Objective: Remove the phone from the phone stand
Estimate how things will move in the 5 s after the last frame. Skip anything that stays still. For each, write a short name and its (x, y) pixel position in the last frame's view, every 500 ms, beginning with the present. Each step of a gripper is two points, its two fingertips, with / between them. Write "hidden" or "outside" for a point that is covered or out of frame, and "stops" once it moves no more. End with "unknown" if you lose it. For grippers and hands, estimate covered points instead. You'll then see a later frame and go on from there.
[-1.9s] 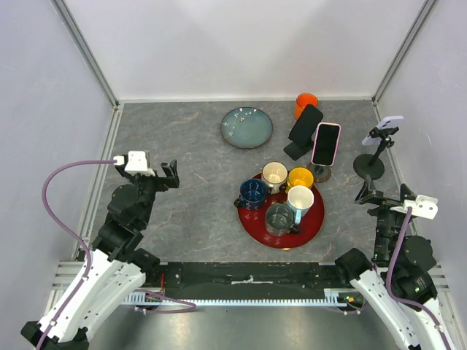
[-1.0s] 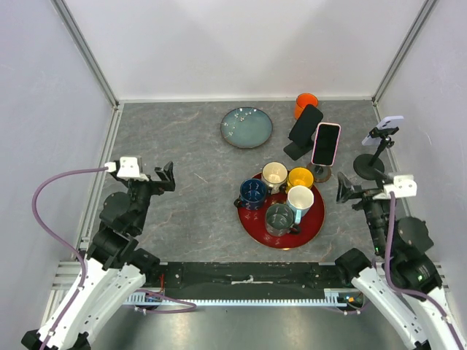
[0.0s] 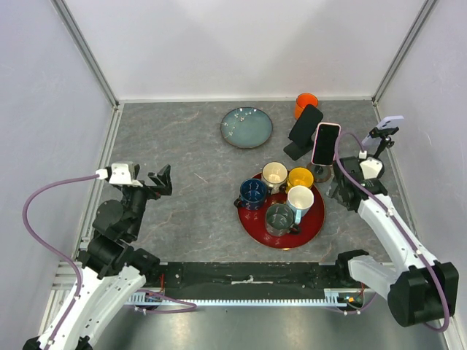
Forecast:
red round tray: (281, 211) (281, 211) (281, 211) (275, 208) (238, 191) (223, 184) (221, 183) (221, 183) (217, 180) (182, 159) (163, 145)
dark blue mug: (252, 194) (252, 194) (252, 194) (246, 191) (211, 176) (194, 168) (192, 167) (192, 167) (188, 164) (157, 140) (138, 124)
cream mug: (274, 177) (274, 177) (274, 176) (268, 173) (232, 159) (216, 151) (215, 150) (215, 150) (210, 148) (181, 128) (163, 115)
yellow mug: (300, 181) (300, 181) (299, 180) (293, 178) (257, 163) (241, 157) (239, 157) (239, 157) (234, 154) (202, 135) (182, 124)
light blue mug: (300, 202) (300, 202) (292, 200) (279, 196) (241, 179) (223, 171) (221, 170) (221, 170) (216, 167) (181, 145) (160, 132)
dark grey-green mug: (280, 219) (280, 219) (277, 221) (268, 219) (231, 202) (213, 194) (211, 192) (211, 192) (206, 189) (168, 164) (145, 149)
robot's left gripper: (140, 164)/(168, 164) (140, 164)/(168, 165) (140, 165)/(168, 166) (139, 165)/(167, 166) (140, 165)/(168, 166) (166, 163)/(191, 167) (241, 190)/(261, 204) (261, 212)/(281, 226) (251, 207)/(272, 218) (215, 180)/(237, 182) (185, 164)/(207, 163)
robot's right gripper: (337, 196)/(362, 208) (326, 209)/(349, 220) (310, 216)/(333, 227) (292, 216)/(315, 226) (257, 201)/(279, 208) (246, 187)/(268, 194) (298, 171)/(322, 183) (341, 172)/(364, 190) (342, 175)/(365, 192) (339, 175)/(363, 192) (337, 176)/(362, 192)

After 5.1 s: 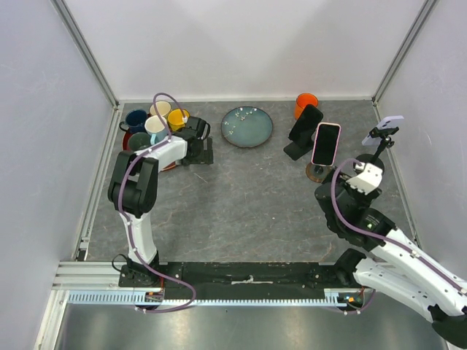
robot's left gripper: (185, 164)/(207, 163) (191, 137)/(215, 136) (150, 139)/(178, 136) (142, 141)/(170, 136) stops
robot's right gripper: (330, 177)/(356, 190) (297, 172)/(325, 172) (285, 153)/(312, 152) (319, 134)/(344, 141) (315, 138)/(339, 143) (319, 139)/(343, 144) (314, 140)/(338, 146) (315, 148)/(339, 154) stops

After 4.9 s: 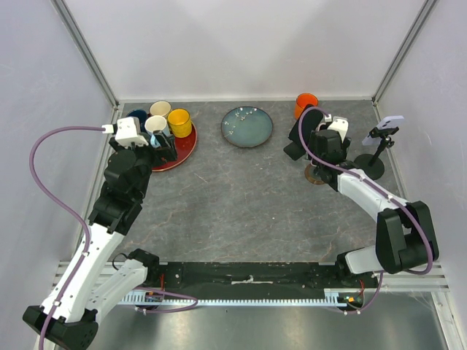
phone in pink case: (324, 144) (314, 137) (289, 143) (274, 165) (268, 176) (268, 182) (264, 183) (224, 178) (219, 172) (222, 162) (222, 164)
robot's left gripper: (144, 139)/(171, 135) (153, 140)/(180, 138) (188, 144)/(209, 146) (237, 162)/(255, 167) (248, 170)/(266, 171) (258, 178)/(266, 179) (263, 182)/(263, 182) (221, 177)/(221, 177) (210, 171)/(210, 171) (218, 160)/(218, 160) (216, 167)/(220, 160)
robot's right gripper: (315, 150)/(336, 154) (313, 143)/(334, 146) (282, 149)/(304, 147) (263, 173)/(282, 168) (259, 185)/(277, 179) (259, 190)/(276, 185) (258, 192)/(277, 187) (263, 186)/(284, 181) (269, 184)/(291, 180) (275, 184)/(298, 180) (278, 183)/(301, 180)

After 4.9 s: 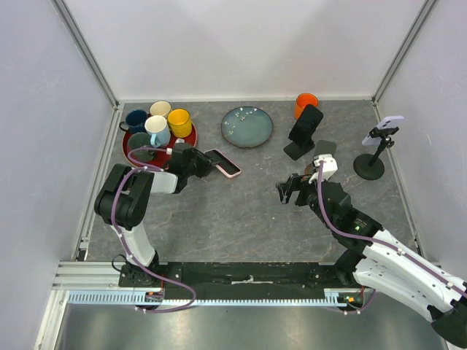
black phone: (306, 125) (306, 125) (306, 125) (306, 125) (306, 125) (306, 125) (306, 125) (305, 125) (304, 123) (304, 112) (275, 138)
robot's left gripper: (217, 164)/(219, 160) (211, 173)/(221, 159) (194, 167)/(210, 156) (142, 141)/(169, 135) (145, 160)/(171, 156) (144, 159)/(171, 155) (150, 160)/(175, 157) (150, 160)/(176, 157) (151, 160)/(176, 157) (154, 159)/(180, 157) (171, 159)/(195, 162)
robot's right gripper: (278, 183)/(301, 180) (280, 184)/(304, 181) (287, 185)/(312, 182) (289, 159)/(317, 157) (306, 126)/(332, 126) (316, 117)/(334, 117) (308, 120)/(320, 118) (310, 117)/(314, 116) (311, 115)/(313, 115) (310, 104)/(312, 103) (282, 125)/(283, 123)

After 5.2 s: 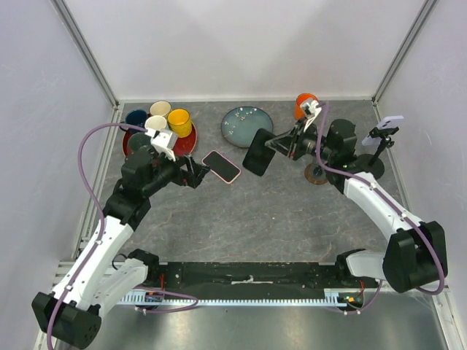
black phone: (260, 152) (242, 174) (239, 181) (238, 187) (224, 186) (193, 189) (200, 188) (203, 186) stops
robot's left gripper: (189, 159)/(209, 167) (225, 168)/(235, 183) (236, 175)/(241, 185) (240, 189)/(240, 190) (220, 184)/(221, 184) (192, 191)/(192, 190) (202, 185)/(202, 184) (196, 193)/(201, 180) (199, 189)/(208, 175) (191, 192)/(205, 175) (170, 176)/(189, 163)
robot's right gripper: (267, 142)/(268, 141) (249, 163)/(250, 161) (246, 170)/(246, 167) (246, 175)/(246, 169) (250, 166)/(260, 148) (259, 161)/(275, 147) (258, 163)/(275, 148) (258, 162)/(276, 147) (259, 164)/(276, 150) (262, 162)/(282, 150) (272, 152)/(297, 146)

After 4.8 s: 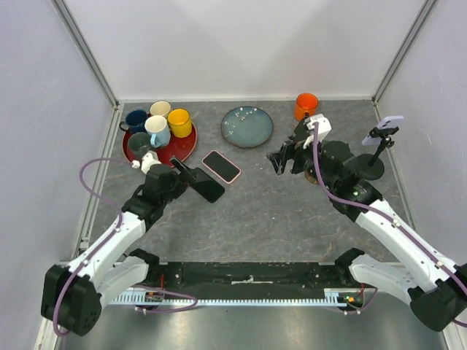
lavender phone: (382, 130) (382, 130) hidden (382, 130) (382, 131) (383, 134) (382, 147) (347, 160) (282, 180) (260, 184) (259, 185)
black clamp phone stand with round base: (374, 155) (374, 155) (374, 155) (374, 155) (375, 156) (376, 158) (374, 169) (339, 179) (288, 193) (268, 195) (266, 196)
robot's left gripper: (178, 186)/(195, 172) (148, 153)/(173, 147) (141, 164)/(167, 161) (136, 165)/(163, 161) (136, 165)/(163, 161) (136, 165)/(163, 161) (137, 166)/(164, 162) (144, 164)/(171, 163) (158, 164)/(184, 166) (166, 164)/(190, 168) (190, 172)/(211, 178)
robot's right gripper: (269, 154)/(292, 146) (293, 135)/(321, 136) (362, 114)/(389, 126) (388, 111)/(405, 123) (387, 115)/(397, 123) (389, 124)/(392, 126) (390, 139)/(393, 141) (364, 147)/(367, 149) (285, 170)/(288, 170) (259, 174)/(262, 173) (247, 174)/(269, 167)

